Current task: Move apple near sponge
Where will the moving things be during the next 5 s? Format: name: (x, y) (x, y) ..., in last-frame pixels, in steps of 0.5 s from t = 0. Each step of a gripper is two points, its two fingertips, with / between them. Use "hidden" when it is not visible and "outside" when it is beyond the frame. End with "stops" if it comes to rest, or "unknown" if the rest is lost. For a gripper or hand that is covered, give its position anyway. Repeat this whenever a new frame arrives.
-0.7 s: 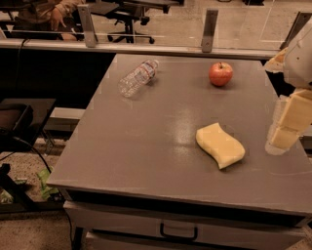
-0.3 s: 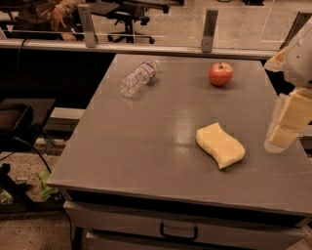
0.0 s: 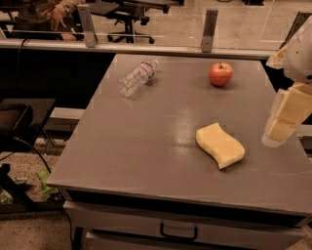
robot gripper with yellow fingers: (270, 143)/(268, 64) (257, 117)/(267, 61) (242, 98)/(259, 59) (230, 87)/(249, 58) (222, 85)/(240, 60) (217, 84)/(232, 61) (211, 84)/(225, 62) (211, 82)/(219, 66) (214, 81)/(219, 66) (215, 82)/(219, 66) (213, 85)/(216, 68)

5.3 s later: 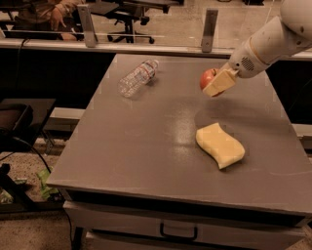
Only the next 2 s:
red apple: (213, 83) (205, 91) (202, 99) (198, 105) (197, 111)
robot gripper with yellow fingers: (206, 93)/(210, 75) (198, 102)/(202, 83) (195, 111)/(199, 92) (192, 118)/(196, 98) (190, 124)/(194, 104)

